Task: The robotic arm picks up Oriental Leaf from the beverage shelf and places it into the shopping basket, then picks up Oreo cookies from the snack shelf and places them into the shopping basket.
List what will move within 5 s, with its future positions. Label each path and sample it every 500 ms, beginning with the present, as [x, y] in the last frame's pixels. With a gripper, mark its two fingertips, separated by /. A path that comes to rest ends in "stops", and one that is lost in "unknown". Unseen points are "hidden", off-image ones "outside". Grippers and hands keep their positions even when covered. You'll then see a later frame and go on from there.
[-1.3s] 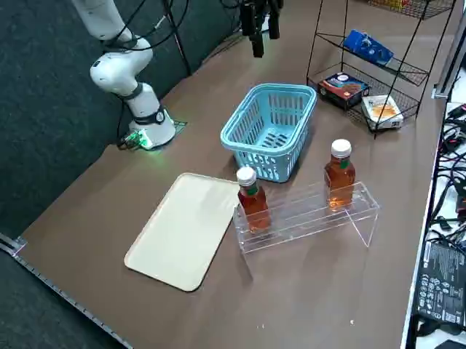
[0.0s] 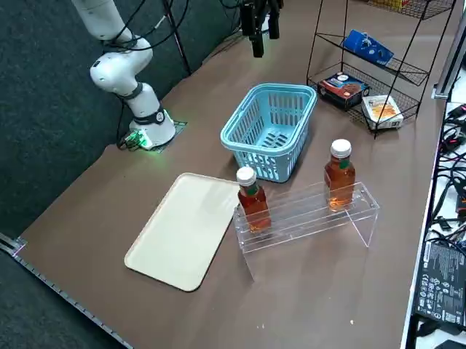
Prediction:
gripper: [259, 57]/[274, 39] [259, 57]/[274, 39] [257, 59]/[273, 42] [245, 86]/[257, 66] [232, 127]/[239, 102] [232, 157]/[234, 129] [238, 160]/[237, 133] [247, 178]/[244, 150] [252, 189]/[247, 161] [253, 196]/[248, 168] [254, 200]/[248, 173]

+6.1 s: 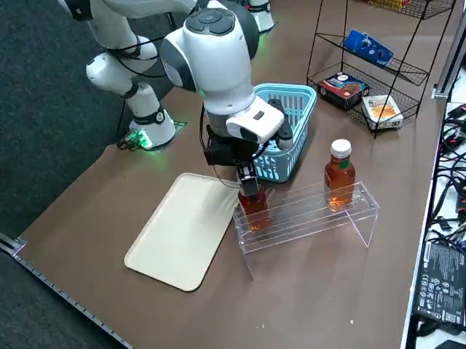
amber tea bottle with white cap: [253, 201] [252, 196] [251, 191] [251, 169] [252, 138] [253, 108] [254, 108] [255, 114] [256, 120] [260, 131] [261, 136]
gripper: [253, 197]/[250, 181] [253, 197]/[250, 181] [253, 191]/[250, 175] [244, 168]/[241, 152] [239, 132]/[237, 117] [249, 94]/[251, 81] [253, 74]/[258, 62] [251, 90]/[258, 80] [253, 110]/[259, 100] [257, 122]/[263, 112] [262, 135]/[267, 125]

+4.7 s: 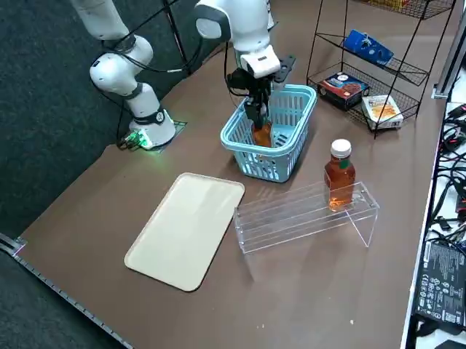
gripper: [260, 128]/[265, 118] [262, 137]/[267, 127] [262, 136]/[272, 119] [260, 108]/[272, 90] [254, 81]/[267, 64] [265, 65]/[279, 48] [278, 50]/[288, 33] [303, 37]/[300, 23] [323, 25]/[313, 15] [333, 18]/[320, 8] [338, 24]/[323, 14]

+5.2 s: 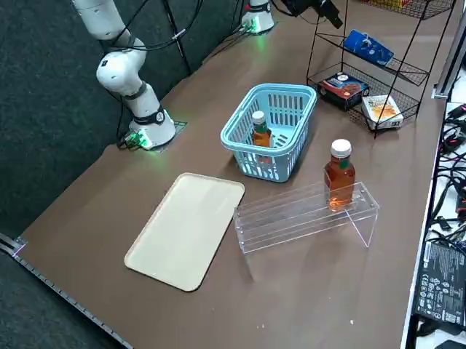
gripper: [339, 25]/[324, 14] [343, 30]/[325, 18] [346, 39]/[328, 27] [347, 47]/[330, 35] [347, 47]/[330, 36] [348, 45]/[331, 34] [352, 42]/[334, 32] [354, 40]/[335, 32] [355, 40]/[336, 32] [359, 40]/[340, 32] [362, 42]/[343, 34]

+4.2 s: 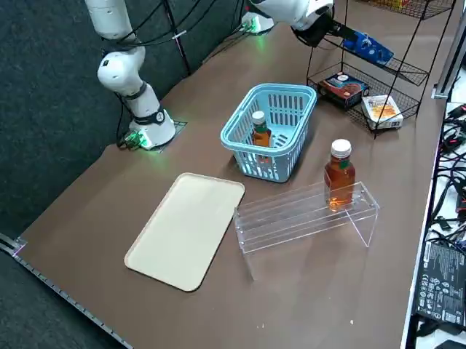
gripper: [356, 39]/[337, 31] [359, 41]/[340, 33] [364, 42]/[344, 34] [367, 45]/[347, 37] [370, 46]/[350, 38] [371, 47]/[351, 39] [371, 47]/[351, 39] [373, 48]/[353, 41] [373, 48]/[355, 41] stops

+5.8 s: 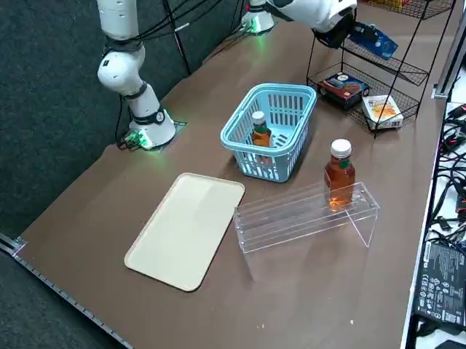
blue Oreo cookie box: [372, 40] [369, 38] [365, 36] [362, 34] [349, 33] [337, 31] [321, 36] [307, 42] [295, 45] [284, 49] [278, 50]
gripper: [375, 39]/[361, 34] [371, 32]/[357, 27] [366, 29]/[352, 24] [362, 32]/[348, 27] [352, 26]/[339, 21] [339, 25]/[326, 21] [321, 37]/[307, 31] [306, 41]/[292, 34] [295, 42]/[284, 33] [282, 45]/[278, 33] [269, 53]/[272, 42]

